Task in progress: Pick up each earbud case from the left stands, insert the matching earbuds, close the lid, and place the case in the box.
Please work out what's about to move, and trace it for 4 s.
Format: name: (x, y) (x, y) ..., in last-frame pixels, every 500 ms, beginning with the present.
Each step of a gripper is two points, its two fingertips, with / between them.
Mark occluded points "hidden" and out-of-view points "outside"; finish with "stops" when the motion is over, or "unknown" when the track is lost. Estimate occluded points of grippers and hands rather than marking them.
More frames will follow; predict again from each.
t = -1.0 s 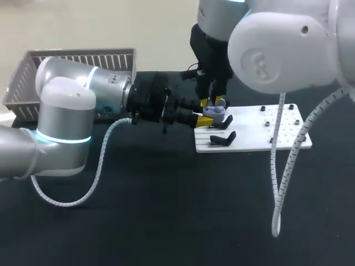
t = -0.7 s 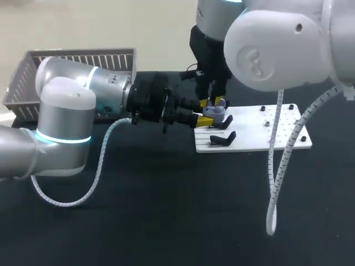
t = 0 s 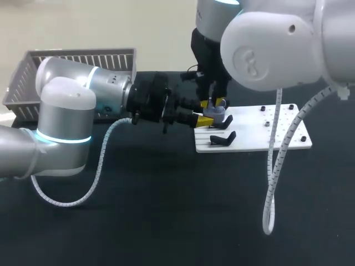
lavender earbud case: (214, 112) (214, 111) (214, 111) (214, 111) (214, 111) (214, 113) (214, 113) (191, 93) (117, 63)
robot's left gripper: (214, 112)/(212, 121) (214, 112)/(212, 121) (214, 112)/(212, 121) (214, 112)/(212, 121) (214, 112)/(212, 122) (214, 112)/(212, 121) (214, 112)/(212, 121) (191, 93)/(190, 102) (114, 65)/(117, 73)
robot's right gripper: (207, 106)/(214, 104) (200, 101)/(219, 98) (216, 76)/(253, 83) (224, 94)/(260, 102) (220, 100)/(256, 107) (218, 94)/(255, 101) (229, 91)/(269, 94) (232, 99)/(272, 104) (232, 99)/(272, 104)

